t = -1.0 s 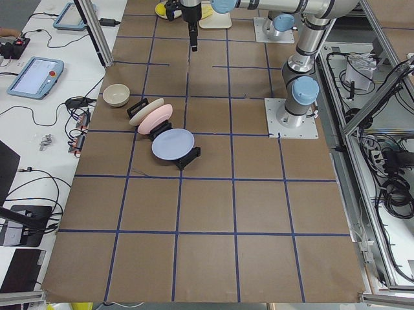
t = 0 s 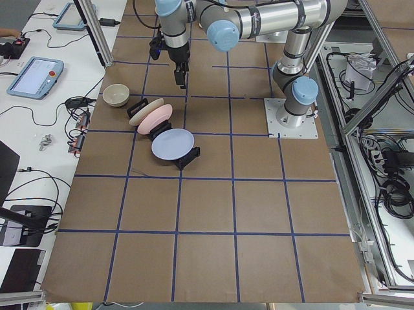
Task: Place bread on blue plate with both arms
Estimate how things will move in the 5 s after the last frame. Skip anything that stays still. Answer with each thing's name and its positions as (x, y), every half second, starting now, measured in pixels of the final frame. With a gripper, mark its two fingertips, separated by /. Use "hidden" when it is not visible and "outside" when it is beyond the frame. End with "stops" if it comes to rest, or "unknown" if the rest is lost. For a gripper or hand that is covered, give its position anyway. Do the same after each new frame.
blue plate: (173, 144) (173, 144) (173, 144) (173, 144) (173, 144) (173, 144) (180, 139) (191, 105) (199, 66) (198, 54) (196, 54)
left gripper: (183, 88)/(181, 85) (176, 120)/(174, 115) (169, 151)/(167, 146) (165, 167)/(163, 163) (164, 165)/(162, 161) (163, 163)/(162, 160) (169, 156)/(168, 154) (181, 117)/(180, 114) (188, 76)/(187, 72) (189, 62)/(188, 59) (189, 62)/(188, 60)

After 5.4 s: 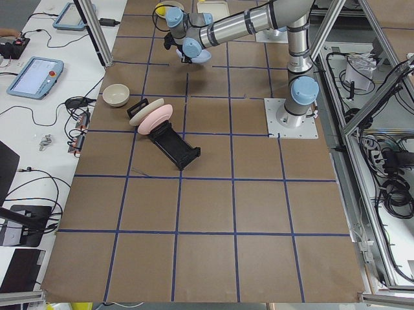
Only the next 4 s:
yellow bread: hidden hidden hidden (197, 31) (194, 41) (190, 48) (188, 52) stops
left gripper: (189, 63)/(188, 60) (191, 68)/(190, 65) (192, 67)/(191, 64) (193, 65)/(192, 62) (196, 55)/(196, 51) (196, 49)/(196, 46) stops
right gripper: outside outside outside (199, 33)/(195, 29) (195, 43)/(192, 39) (191, 51)/(189, 46) (189, 51)/(187, 46) (188, 43)/(187, 39) (188, 36)/(187, 32)

